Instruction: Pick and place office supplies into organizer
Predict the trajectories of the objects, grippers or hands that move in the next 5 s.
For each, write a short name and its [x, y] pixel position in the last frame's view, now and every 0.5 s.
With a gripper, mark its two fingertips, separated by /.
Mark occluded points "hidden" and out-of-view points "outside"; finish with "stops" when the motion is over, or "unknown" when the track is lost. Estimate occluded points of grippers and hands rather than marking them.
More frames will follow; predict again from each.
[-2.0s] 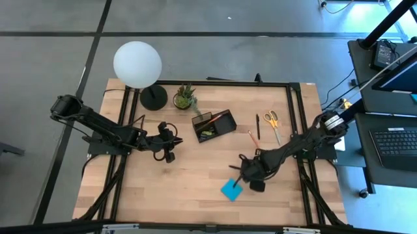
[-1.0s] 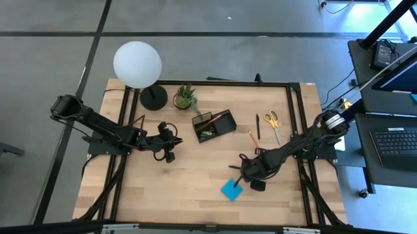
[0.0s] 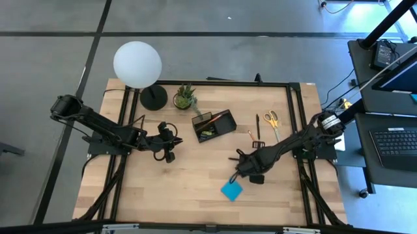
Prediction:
robot's right gripper: [255, 163]/[255, 162] [248, 143]/[248, 142] [237, 109]/[237, 108] [224, 104]/[223, 103] [220, 104]/[219, 104] [218, 107]/[217, 107] [217, 110]/[216, 110] [217, 111]/[215, 110] [217, 111]/[215, 110] [230, 112]/[231, 109] [253, 123]/[260, 117]

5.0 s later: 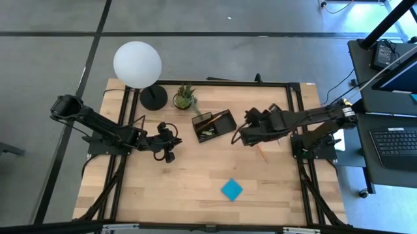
black pen: hidden hidden hidden hidden hidden hidden hidden hidden [230, 103] hidden [192, 139]
robot's left gripper: [182, 140]/[182, 142] [182, 140]/[182, 142] [182, 140]/[182, 142] [182, 140]/[182, 142] [182, 140]/[182, 142] [182, 140]/[182, 142] [182, 140]/[182, 142] [182, 138]/[183, 139] [187, 131]/[189, 136] [192, 134]/[192, 141] [192, 135]/[191, 142]
robot's right gripper: [253, 123]/[260, 117] [265, 129]/[272, 123] [257, 131]/[264, 126] [257, 136]/[265, 133] [258, 136]/[261, 135] [259, 135]/[260, 134] [260, 133]/[261, 133] [252, 126]/[252, 126] [233, 113]/[233, 112] [207, 136]/[207, 135] [200, 141]/[200, 139]

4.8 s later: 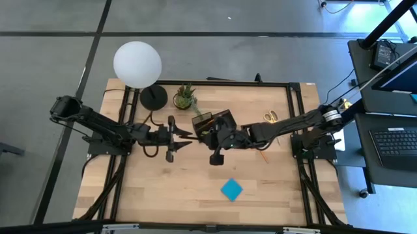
black pen: [192, 138] [192, 139] [191, 138] [192, 128] [196, 119] [202, 118] stops
robot's left gripper: [192, 134]/[192, 141] [192, 136]/[191, 140] [192, 136]/[192, 138] [192, 127]/[192, 129] [193, 114]/[194, 116] [200, 118]/[201, 119] [202, 118]/[202, 120] [201, 117]/[203, 120] [199, 112]/[201, 116] [197, 118]/[198, 123] [197, 120]/[198, 124]
robot's right gripper: [200, 140]/[201, 138] [200, 141]/[200, 139] [201, 141]/[201, 139] [216, 136]/[217, 127] [228, 131]/[231, 122] [227, 130]/[230, 121] [227, 130]/[231, 121] [231, 130]/[234, 122] [244, 127]/[249, 119] [250, 129]/[254, 122] [249, 129]/[254, 123]

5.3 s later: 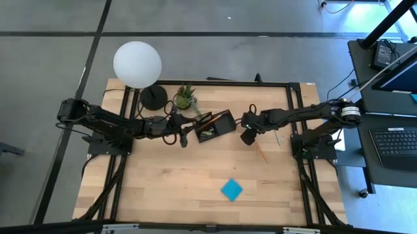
orange pencil: [259, 147] [259, 147] [259, 147] [259, 147] [260, 145] [262, 142] [252, 133] [234, 121] [216, 109] [199, 110] [203, 117]
robot's left gripper: [197, 120]/[198, 125] [197, 120]/[198, 125] [197, 121]/[198, 125] [196, 121]/[198, 125] [196, 121]/[198, 125] [196, 122]/[198, 125] [196, 122]/[198, 125] [196, 122]/[197, 126] [195, 130]/[196, 134] [191, 139]/[192, 142] [191, 141]/[192, 145]
robot's right gripper: [248, 132]/[254, 126] [247, 133]/[252, 128] [245, 133]/[249, 129] [248, 134]/[252, 131] [250, 133]/[251, 131] [251, 131]/[251, 131] [247, 123]/[247, 123] [236, 107]/[236, 107] [216, 97]/[216, 97] [198, 102]/[198, 102] [196, 110]/[196, 110]

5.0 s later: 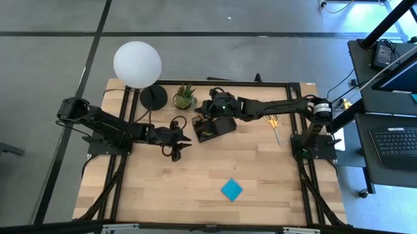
black pen: [203, 119] hidden hidden [212, 117] stops
robot's right gripper: [196, 110]/[196, 110] [196, 114]/[196, 113] [195, 115]/[196, 111] [214, 109]/[216, 102] [252, 117]/[256, 112] [265, 120]/[270, 117] [263, 120]/[271, 114] [265, 117]/[276, 111] [265, 116]/[276, 111] [266, 117]/[275, 113] [267, 118]/[275, 115]

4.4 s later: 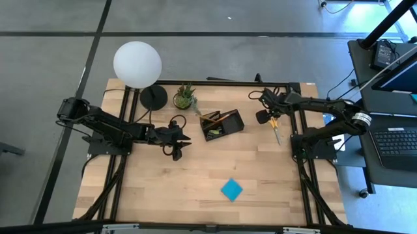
robot's right gripper: [266, 116]/[275, 112] [267, 119]/[275, 115] [266, 118]/[274, 114] [267, 119]/[274, 114] [267, 119]/[274, 114] [267, 119]/[275, 114] [267, 122]/[275, 118] [268, 121]/[274, 118] [267, 119]/[273, 116] [264, 119]/[270, 116] [261, 110]/[265, 108]

